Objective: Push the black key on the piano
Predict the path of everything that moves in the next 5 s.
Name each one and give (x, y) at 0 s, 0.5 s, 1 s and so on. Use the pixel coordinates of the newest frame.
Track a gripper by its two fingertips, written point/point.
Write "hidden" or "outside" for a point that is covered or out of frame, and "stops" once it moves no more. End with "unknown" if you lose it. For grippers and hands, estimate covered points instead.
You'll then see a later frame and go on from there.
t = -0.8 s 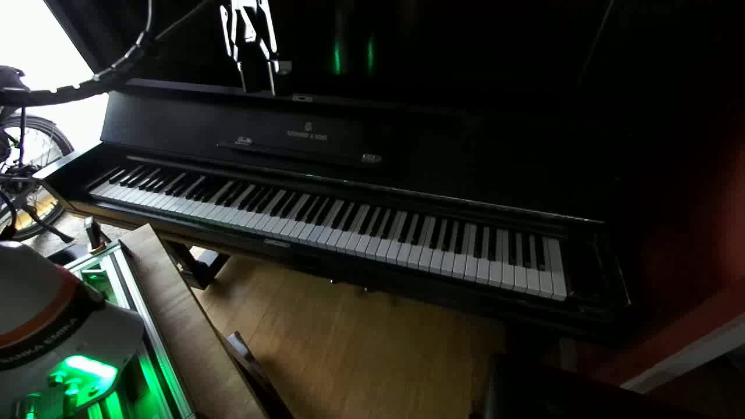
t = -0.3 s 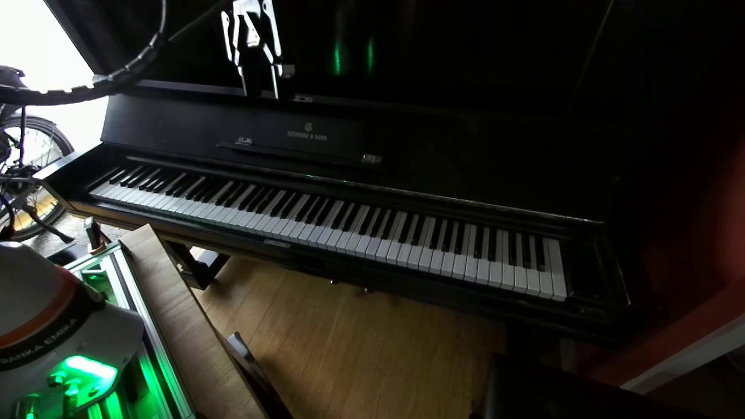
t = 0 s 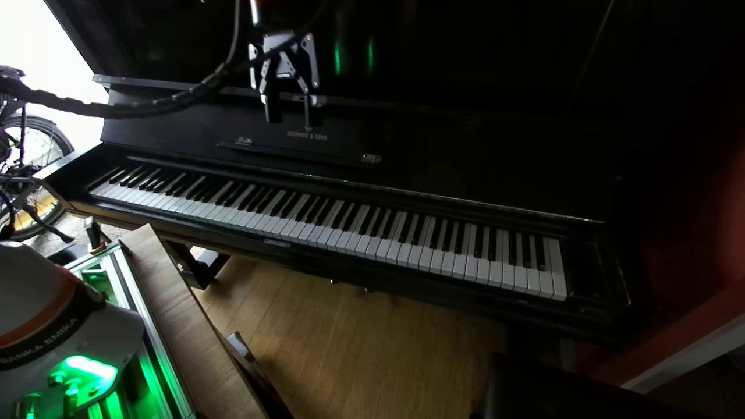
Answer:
gripper: (316, 127)/(279, 124) (400, 188)/(354, 180) (402, 185)/(356, 178) (419, 210)/(377, 198) (439, 222)/(398, 209) (441, 227)/(400, 214) (443, 240)/(415, 231) (450, 243)/(445, 242) (458, 244)/(458, 244) stops

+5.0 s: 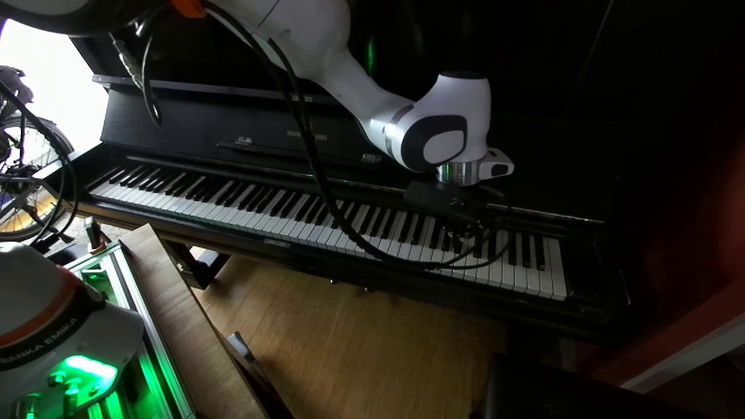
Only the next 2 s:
gripper: (459, 247)/(458, 247) (460, 247)/(460, 246) (468, 238)/(465, 237) (486, 220)/(459, 211) (481, 206)/(439, 193)

